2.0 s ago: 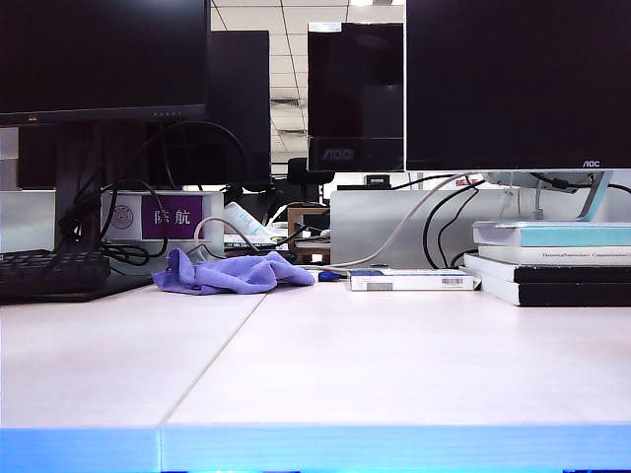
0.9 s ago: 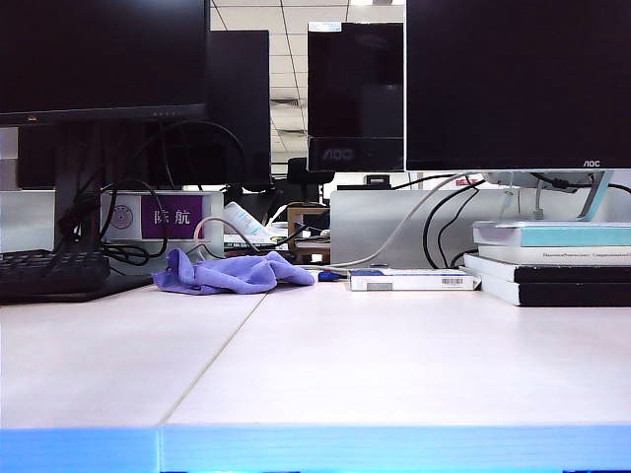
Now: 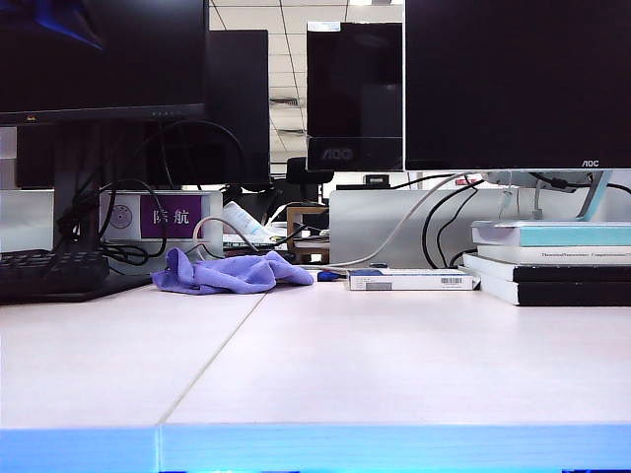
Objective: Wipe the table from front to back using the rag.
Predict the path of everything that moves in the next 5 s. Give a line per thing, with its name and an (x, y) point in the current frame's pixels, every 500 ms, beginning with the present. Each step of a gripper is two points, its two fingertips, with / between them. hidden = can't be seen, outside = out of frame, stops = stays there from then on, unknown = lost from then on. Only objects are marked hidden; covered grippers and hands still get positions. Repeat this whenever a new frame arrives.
purple rag: (232, 273) (232, 273) (232, 273) (232, 273) (231, 273) (227, 275) (221, 276) (209, 281) (192, 288) (175, 296) (169, 308)
robot's left gripper: (111, 47)/(115, 46) (155, 113)/(159, 112) (216, 167)/(239, 163) (246, 238)/(268, 236) (244, 273)/(264, 272) (242, 279)/(244, 279) (241, 283)/(244, 283) (230, 288)/(233, 288) (213, 296)/(216, 295) (195, 305)/(198, 305) (186, 318)/(190, 318)

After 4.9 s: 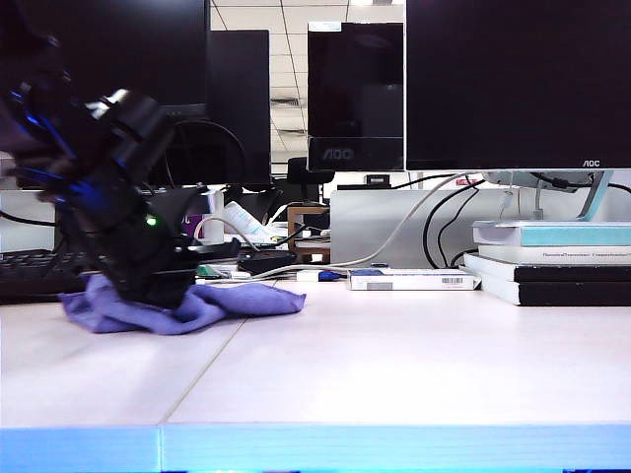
purple rag: (175, 305) (138, 322) (127, 340) (113, 354) (108, 359) (115, 353) (135, 315) (136, 330) (136, 336) stops
robot's left gripper: (192, 316)/(196, 316) (148, 332)/(152, 332) (126, 353)/(131, 352) (87, 369)/(92, 369) (57, 385)/(62, 385) (102, 316)/(140, 310) (156, 221)/(162, 219) (159, 134)/(192, 122) outside outside outside

